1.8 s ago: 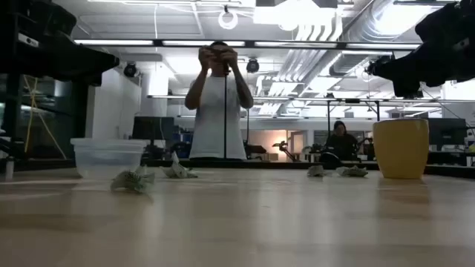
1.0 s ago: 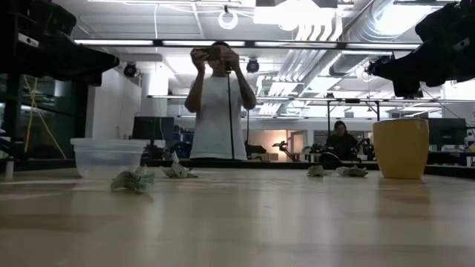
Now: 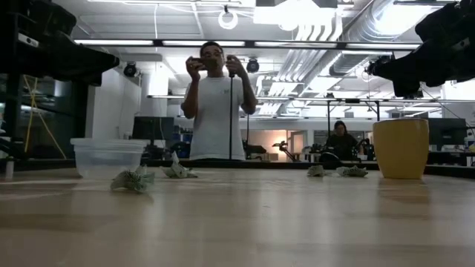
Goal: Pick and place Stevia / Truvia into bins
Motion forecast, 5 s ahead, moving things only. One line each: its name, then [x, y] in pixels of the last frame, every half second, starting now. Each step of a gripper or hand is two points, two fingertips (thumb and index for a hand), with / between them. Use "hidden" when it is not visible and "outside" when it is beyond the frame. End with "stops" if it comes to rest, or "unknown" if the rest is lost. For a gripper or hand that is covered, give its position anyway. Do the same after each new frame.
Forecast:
hand on the left: [200, 67]/[194, 58] [202, 70]/[199, 62] [203, 72]/[204, 65] [207, 70]/[208, 64] [211, 66]/[212, 59] [215, 62]/[217, 55] [214, 63]/[217, 58] [212, 61]/[214, 54] [206, 75]/[209, 71] [201, 107]/[206, 106] [197, 120]/[201, 121]
hand on the right: [227, 65]/[229, 57] [225, 67]/[226, 59] [222, 68]/[223, 61] [221, 67]/[221, 60] [221, 63]/[220, 56] [221, 60]/[218, 53] [223, 62]/[219, 54] [219, 68]/[221, 62] [219, 70]/[221, 64] [223, 73]/[224, 67] [227, 70]/[228, 64]
robot's left gripper: [118, 62]/[113, 59] [118, 62]/[113, 59] [118, 62]/[113, 59] [118, 62]/[113, 59] [118, 62]/[113, 59] [124, 62]/[120, 59] [142, 39]/[128, 19] [183, 64]/[168, 52] [179, 82]/[156, 76] [164, 146]/[134, 146] [148, 189]/[124, 196]
robot's right gripper: [375, 73]/[375, 73] [375, 73]/[375, 73] [375, 73]/[375, 73] [375, 73]/[375, 73] [375, 73]/[374, 73] [371, 71]/[371, 71] [367, 60]/[367, 60] [367, 59]/[367, 59] [367, 58]/[367, 58] [367, 60]/[367, 60] [367, 62]/[367, 62]

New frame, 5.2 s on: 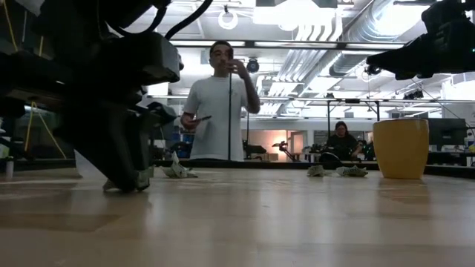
crumpled green sweetener packet: [122, 182] [125, 131] hidden hidden hidden hidden hidden hidden hidden hidden hidden
hand on the left: [195, 120]/[200, 122] [224, 65]/[226, 58] [224, 63]/[225, 56] [223, 61]/[225, 55] [223, 59]/[224, 53] [223, 60]/[225, 54] [223, 61]/[225, 56] [220, 59]/[222, 52] [218, 58]/[221, 51] [218, 58]/[220, 52] [216, 64]/[217, 58]
hand on the right: [229, 67]/[229, 61] [229, 59]/[231, 50] [228, 60]/[229, 52] [227, 61]/[227, 53] [226, 62]/[226, 55] [226, 63]/[226, 57] [226, 65]/[226, 59] [225, 63]/[225, 58] [224, 63]/[224, 57] stops
robot's left gripper: [147, 190]/[132, 194] [152, 136]/[145, 135] [32, 75]/[18, 68] outside [22, 99]/[10, 99] [152, 113]/[139, 115] [150, 168]/[139, 175] [142, 180]/[132, 184] [132, 151]/[128, 151] [27, 95]/[20, 93] outside

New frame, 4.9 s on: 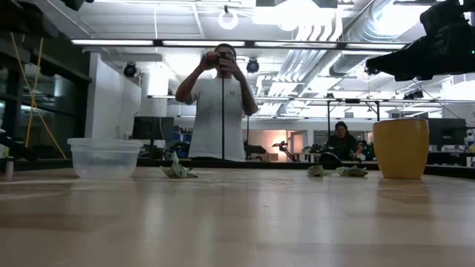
crumpled green sweetener packet: [179, 168] [179, 168] [179, 168] [179, 168] [179, 168] [179, 168] [177, 168] [181, 154] [156, 126] [115, 142] [102, 162]
hand on the left: [215, 60]/[215, 53] [220, 78]/[226, 79] [228, 83]/[233, 83] [226, 80]/[231, 78] [219, 58]/[221, 50] [219, 59]/[221, 53] [218, 60]/[220, 54] outside [209, 66]/[209, 50] [212, 66]/[210, 53] [215, 66]/[215, 57]
hand on the right: [222, 66]/[221, 59] [224, 61]/[220, 53] [228, 57]/[225, 49] [228, 56]/[225, 49] [225, 59]/[223, 52] [223, 64]/[222, 58] stops
robot's left gripper: outside [74, 91]/[56, 97] [174, 132]/[168, 143] [183, 148]/[171, 160] [184, 150]/[170, 161] [184, 156]/[169, 169] [182, 158]/[171, 167] [181, 158]/[180, 159] [159, 118]/[158, 119] [114, 116]/[110, 118] [148, 115]/[140, 123]

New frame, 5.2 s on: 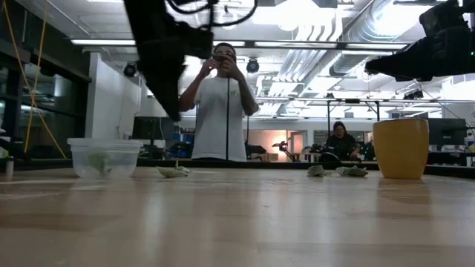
crumpled green sweetener packet: [99, 162] [99, 162] [99, 162] [104, 161] [129, 154] [120, 158] [112, 165] stops
crumpled green sweetener packet: [171, 173] [171, 173] [170, 172] [164, 163] [167, 124] [174, 132] [175, 134] [154, 144] [127, 166] stops
clear plastic container: [105, 157] [105, 157] [105, 157] [110, 155] [136, 142] [133, 150] [129, 158] stops
hand on the left: [216, 66]/[217, 59] [216, 65]/[217, 58] outside outside outside outside [209, 149]/[207, 157] [206, 150]/[205, 157] [203, 151]/[201, 157] outside outside
robot's left gripper: [176, 118]/[179, 121] [171, 158]/[184, 159] [168, 176]/[176, 179] [155, 163]/[155, 164] [164, 116]/[164, 117] [172, 129]/[172, 130] [188, 143]/[187, 144] [142, 122]/[141, 123] [131, 132]/[127, 135] [176, 133]/[175, 135] [188, 157]/[182, 162]
robot's right gripper: [366, 67]/[366, 67] [367, 70]/[366, 70] [367, 71]/[366, 71] [367, 71]/[366, 71] [367, 72]/[367, 72] [367, 74]/[367, 74] stops

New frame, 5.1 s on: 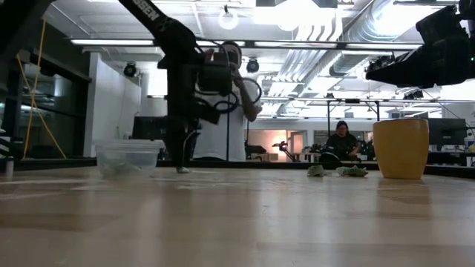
crumpled green sweetener packet: [183, 169] [183, 167] [172, 147] [152, 126] [143, 154] [137, 168] stops
hand on the left: outside outside outside outside [225, 65]/[226, 56] [223, 65]/[224, 56] [220, 65]/[221, 56] [216, 64]/[216, 56] [211, 62]/[213, 54] [207, 63]/[207, 53] [203, 63]/[202, 51]
hand on the right: [229, 71]/[229, 64] outside outside outside [229, 65]/[229, 58] [228, 65]/[227, 58] [226, 64]/[224, 57] [225, 54]/[219, 50] [220, 53]/[215, 49] [222, 54]/[217, 48] [224, 54]/[219, 48]
robot's left gripper: [187, 163]/[179, 167] [182, 171]/[177, 173] [177, 144]/[177, 144] [148, 124]/[146, 123] [156, 126]/[149, 126] [185, 78]/[183, 74] [172, 64]/[170, 61] [168, 71]/[166, 69] [152, 69]/[150, 66] [135, 67]/[132, 63] [134, 73]/[131, 69]
robot's right gripper: [367, 78]/[367, 78] [366, 80]/[366, 80] [366, 80]/[366, 80] [366, 80]/[366, 80] [366, 80]/[366, 80] [365, 70]/[365, 70] [349, 54]/[350, 57] [314, 92]/[311, 92] [310, 129]/[307, 127] [316, 156]/[314, 151] [318, 175]/[315, 169]

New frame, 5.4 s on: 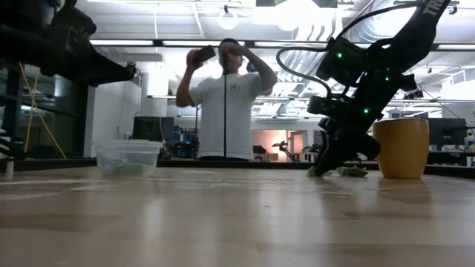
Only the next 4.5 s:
crumpled green sweetener packet: [315, 171] [272, 119] [223, 91] [165, 97] [144, 117] [138, 138] [134, 158] [132, 166] stops
crumpled green sweetener packet: [320, 171] [320, 171] [320, 171] [320, 171] [320, 171] [320, 171] [320, 171] [295, 153] [253, 122] [211, 91]
hand on the left: [200, 63]/[197, 50] [197, 73]/[194, 63] [194, 89]/[189, 82] [188, 112]/[182, 111] [184, 117]/[177, 116] [155, 119]/[150, 121] [119, 122]/[117, 127] outside outside outside
hand on the right: [225, 54]/[221, 47] [225, 62]/[224, 53] [226, 67]/[226, 57] outside [237, 113]/[237, 121] [191, 118]/[189, 124] [134, 123]/[129, 128] outside outside outside
robot's left gripper: [133, 77]/[130, 73] [132, 81]/[129, 76] [132, 81]/[130, 76] [132, 81]/[130, 76] [132, 82]/[129, 77] [130, 87]/[128, 82] stops
robot's right gripper: [316, 173]/[314, 171] [278, 137]/[278, 137] [225, 90]/[225, 90] [169, 98]/[169, 98] [147, 109]/[147, 109] [190, 128]/[192, 127] [294, 153]/[293, 153] [323, 174]/[321, 172] [303, 169]/[303, 169] [209, 95]/[209, 96]

